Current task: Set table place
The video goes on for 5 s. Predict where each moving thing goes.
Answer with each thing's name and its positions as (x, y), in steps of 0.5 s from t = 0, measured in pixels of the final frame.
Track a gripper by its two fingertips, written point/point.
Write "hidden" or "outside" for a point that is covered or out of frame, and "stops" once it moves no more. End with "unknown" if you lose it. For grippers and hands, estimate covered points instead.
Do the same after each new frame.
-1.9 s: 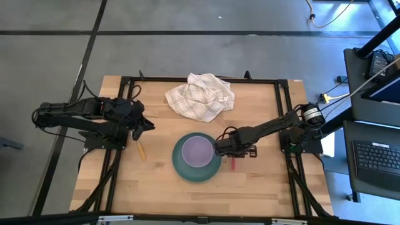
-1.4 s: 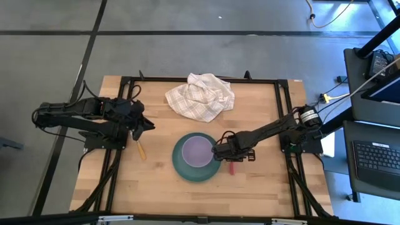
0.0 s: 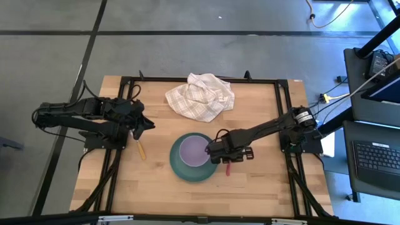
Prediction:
spoon with yellow handle: (138, 143) (138, 143) (138, 143) (138, 143) (138, 143) (138, 143) (138, 143) (140, 142) (142, 139) (153, 141) (174, 145)
robot's left gripper: (154, 124)/(155, 127) (141, 132)/(143, 133) (135, 134)/(138, 134) (138, 141)/(141, 140) (137, 145)/(141, 144) (138, 145)/(141, 143) (139, 147)/(142, 146) (139, 147)/(142, 146) (147, 147)/(149, 146) (159, 146)/(161, 146) (171, 152)/(172, 152)
robot's right gripper: (228, 163)/(233, 162) (206, 132)/(210, 131) (197, 110)/(201, 107) (201, 90)/(204, 86) (208, 79)/(210, 75) (213, 82)/(215, 78) (213, 79)/(214, 75) (212, 78)/(213, 74) (211, 77)/(212, 72) (215, 71)/(217, 67) (230, 60)/(233, 57)

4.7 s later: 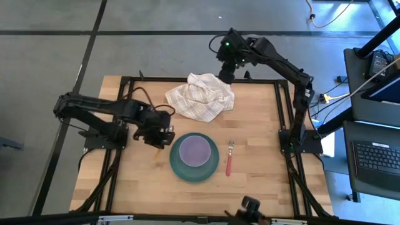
spoon with yellow handle: (162, 145) (182, 145) (187, 153) (188, 159) (188, 158) (189, 154) (190, 155) (190, 157) stops
robot's left gripper: (161, 148)/(163, 148) (181, 149)/(182, 149) (181, 161)/(182, 161) (182, 166)/(184, 167) (183, 164)/(184, 165) (184, 159)/(186, 159) (184, 160)/(185, 161) (184, 161)/(186, 162) (187, 162)/(189, 163) (187, 160)/(191, 161) (192, 154)/(195, 155)
robot's right gripper: (222, 68)/(224, 63) (235, 57)/(237, 53) (244, 49)/(247, 46) (237, 54)/(239, 51) (235, 73)/(235, 70) (232, 73)/(231, 70) (231, 74)/(228, 72) (229, 78)/(227, 76) stops

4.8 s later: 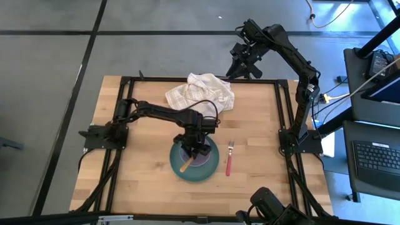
robot's left gripper: (191, 157)/(195, 159) (199, 149)/(202, 150) (212, 138)/(215, 140) (203, 110)/(206, 113) (191, 87)/(194, 90) (182, 66)/(185, 70) (180, 63)/(182, 68) (171, 54)/(174, 59) (157, 57)/(159, 62) (146, 82)/(144, 89) (147, 79)/(145, 86)
robot's right gripper: (229, 78)/(227, 76) (229, 78)/(227, 76) (229, 78)/(227, 76) (229, 78)/(227, 76) (248, 78)/(244, 75) (271, 84)/(265, 79) (241, 56)/(241, 51) (239, 61)/(241, 56) (250, 62)/(254, 57) (250, 68)/(254, 63) (247, 77)/(249, 71)

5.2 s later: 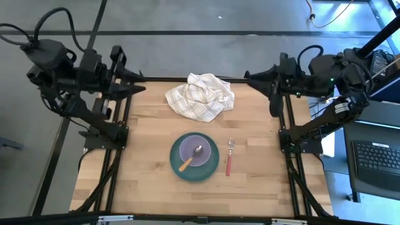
robot's left gripper: (145, 81)/(144, 88) (132, 91)/(129, 98) (116, 92)/(113, 98) (114, 91)/(110, 97) (114, 86)/(112, 92) (112, 90)/(109, 96) (109, 106)/(106, 112) (121, 126)/(117, 131) (137, 132)/(134, 136) (151, 126)/(150, 130) (151, 124)/(150, 128)
robot's right gripper: (248, 82)/(249, 76) (248, 82)/(250, 75) (257, 90)/(257, 82) (276, 84)/(277, 77) (279, 91)/(279, 85) (268, 100)/(269, 95) (270, 103)/(271, 98) (261, 111)/(262, 108) (259, 113)/(260, 109) (256, 115)/(256, 111) (256, 119)/(256, 115)

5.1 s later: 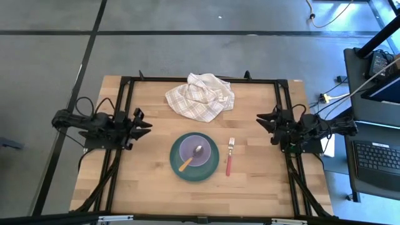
robot's right gripper: (256, 119)/(257, 115) (255, 124)/(255, 120) (252, 131)/(252, 126) (257, 131)/(256, 126) (252, 132)/(251, 128) stops

